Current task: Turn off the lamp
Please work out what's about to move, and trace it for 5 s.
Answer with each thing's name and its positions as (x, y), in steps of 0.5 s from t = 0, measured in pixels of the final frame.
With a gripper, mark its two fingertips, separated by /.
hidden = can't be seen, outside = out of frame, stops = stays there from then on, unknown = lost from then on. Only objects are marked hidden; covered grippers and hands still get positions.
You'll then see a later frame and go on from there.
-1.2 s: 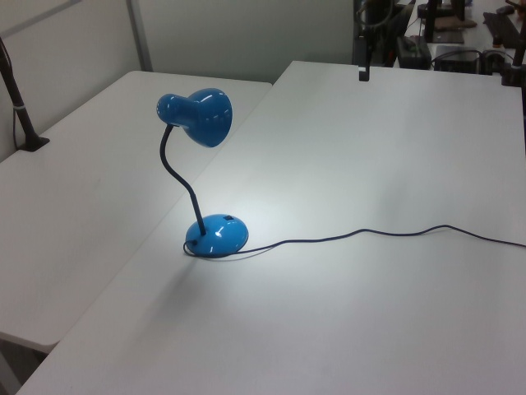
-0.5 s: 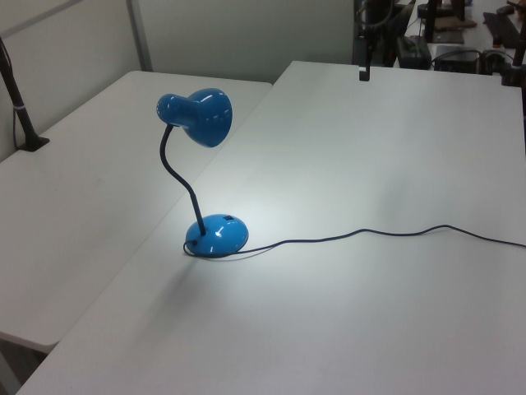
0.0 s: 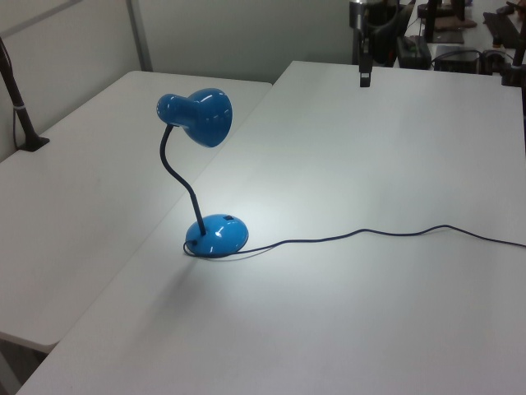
gripper: (367, 82)/(366, 87) (329, 124)/(329, 125) (288, 168)/(289, 168) (261, 187)/(261, 187) (241, 201)/(241, 201) (232, 210)/(232, 210) (231, 216)/(231, 217) (233, 215)/(233, 215) (250, 196)/(253, 208) (266, 205)/(274, 227) (278, 218)/(290, 241)

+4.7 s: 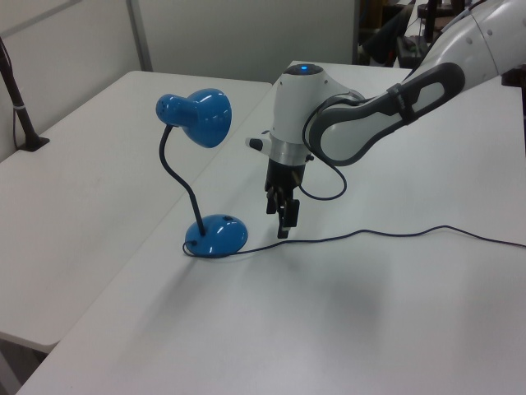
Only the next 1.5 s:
gripper: (272, 215)/(282, 237) (284, 220)/(297, 243) (298, 205)/(302, 229) (358, 115)/(354, 134)

